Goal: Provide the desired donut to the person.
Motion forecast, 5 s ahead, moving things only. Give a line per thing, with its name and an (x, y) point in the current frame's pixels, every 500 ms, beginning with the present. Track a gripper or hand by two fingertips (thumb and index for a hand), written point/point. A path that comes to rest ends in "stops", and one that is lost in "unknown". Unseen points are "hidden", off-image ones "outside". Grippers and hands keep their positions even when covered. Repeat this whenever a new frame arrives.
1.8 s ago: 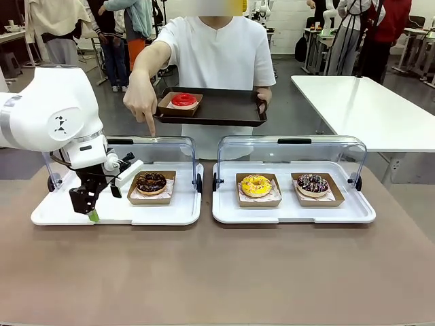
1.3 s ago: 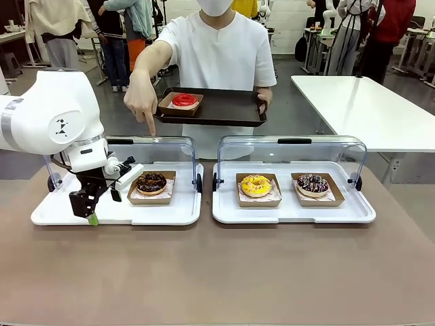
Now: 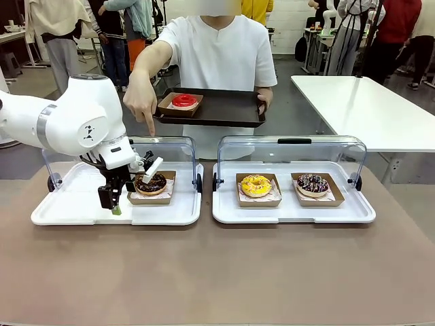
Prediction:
chocolate donut in paper box: (152, 187) (152, 187) (152, 187) (152, 187) (151, 188) (150, 189) (150, 188) (145, 186) (135, 159) (135, 127) (139, 124)
hand on the left: (154, 113)/(153, 135) (153, 113)/(153, 135) (153, 113)/(152, 134) (152, 113)/(151, 135) (152, 113)/(151, 135) (152, 112)/(151, 135) (152, 110)/(150, 131) (153, 103)/(151, 120) (157, 92)/(155, 101) (160, 95)/(159, 101) (160, 95)/(154, 100)
robot's left gripper: (118, 214)/(132, 193) (121, 215)/(134, 195) (123, 213)/(135, 193) (127, 212)/(135, 198) (129, 212)/(135, 201) (133, 209)/(134, 207) (133, 207)/(133, 207) (123, 197)/(123, 196) (92, 185)/(92, 184) (105, 135)/(106, 135) (109, 133)/(109, 133)

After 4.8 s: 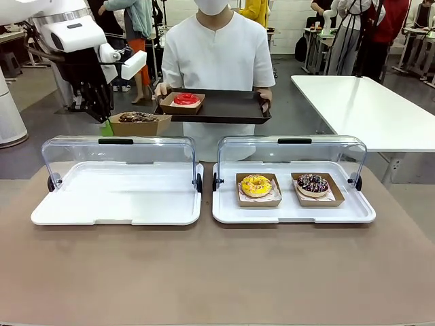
chocolate donut in paper box: (139, 124) (138, 123) (138, 122) (143, 118) (185, 92) (215, 103) (221, 113) stops
red donut in paper box: (183, 104) (176, 109) (169, 114) (165, 118) (162, 120) (162, 119) (160, 118) (160, 118) (160, 118) stops
black serving tray: (213, 106) (210, 112) (206, 117) (201, 121) (202, 122) (201, 121) (200, 120) (200, 121) (200, 120) stops
hand on the left: (164, 93)/(158, 98) (155, 98)/(149, 103) (145, 103)/(139, 108) (141, 104)/(135, 110) (141, 107)/(135, 113) (140, 106)/(134, 112) (139, 106)/(133, 112) (139, 106)/(133, 112) (139, 106)/(133, 111) stops
hand on the right: (261, 95)/(264, 110) (262, 98)/(265, 115) (262, 101)/(266, 120) (261, 104)/(264, 124) (263, 105)/(265, 126) (263, 104)/(266, 124) (262, 102)/(265, 123) (261, 102)/(264, 123) (261, 102)/(264, 122) stops
robot's left gripper: (110, 135)/(110, 135) (108, 132)/(108, 132) (108, 133)/(108, 133) (109, 133)/(109, 132) (160, 104)/(161, 103) (197, 113)/(197, 113) (199, 127)/(199, 126) (198, 134)/(203, 122) (200, 130)/(204, 119) (198, 129)/(204, 111) (198, 125)/(204, 106)

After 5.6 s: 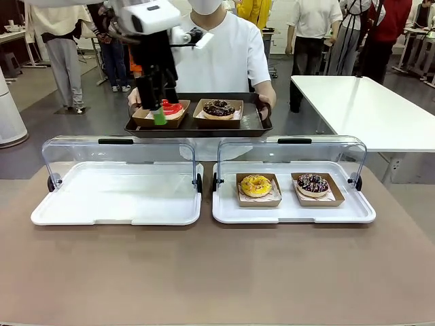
chocolate donut in paper box: (218, 113) (218, 111) (218, 109) (218, 107) (228, 107) (259, 101) (298, 92) (319, 89) (338, 95) (354, 103) (364, 108)
red donut in paper box: (162, 113) (164, 111) (167, 109) (169, 107) (179, 108) (216, 106) (268, 102) (307, 101) (341, 107) (365, 115) (378, 121)
black serving tray: (200, 115) (201, 113) (202, 111) (203, 109) (213, 109) (245, 105) (286, 99) (312, 97) (337, 102) (356, 110) (368, 116)
hand on the left: (140, 102)/(133, 108) (143, 100)/(136, 106) (145, 98)/(139, 105) (148, 96)/(141, 103) (157, 99)/(151, 106) (189, 101)/(188, 110) (240, 101)/(246, 108) (287, 103)/(291, 110) (329, 113)/(327, 118) (359, 124)/(354, 129) (376, 130)/(372, 135)
hand on the right: (260, 97)/(263, 117) (258, 96)/(261, 115) (256, 94)/(259, 112) (254, 93)/(257, 110) (260, 93)/(265, 109) (278, 87)/(287, 99) (292, 77)/(302, 82) (295, 77)/(307, 80) (304, 83)/(316, 85) (317, 92)/(330, 93) (326, 98)/(340, 98)
robot's left gripper: (163, 123)/(176, 104) (140, 139)/(155, 117) (145, 136)/(160, 115) (106, 106)/(119, 88) (18, 116)/(41, 94) outside/(17, 115) outside/(23, 137) stops

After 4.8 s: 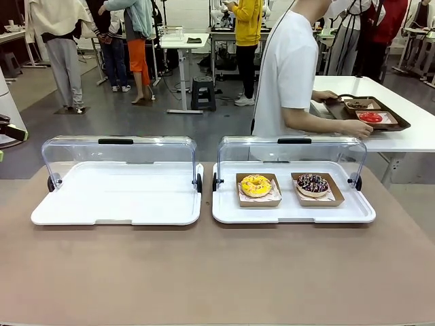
chocolate donut in paper box: (362, 107) (368, 110) (371, 113) stops
red donut in paper box: (375, 120) (382, 123) (387, 126) stops
black serving tray: (366, 114) (372, 118) (375, 120) stops
hand on the left: (372, 129)/(368, 134) (381, 131)/(378, 137) (385, 132)/(382, 139) stops
hand on the right: (324, 96)/(337, 97) (330, 99)/(343, 101) (333, 101)/(347, 103) stops

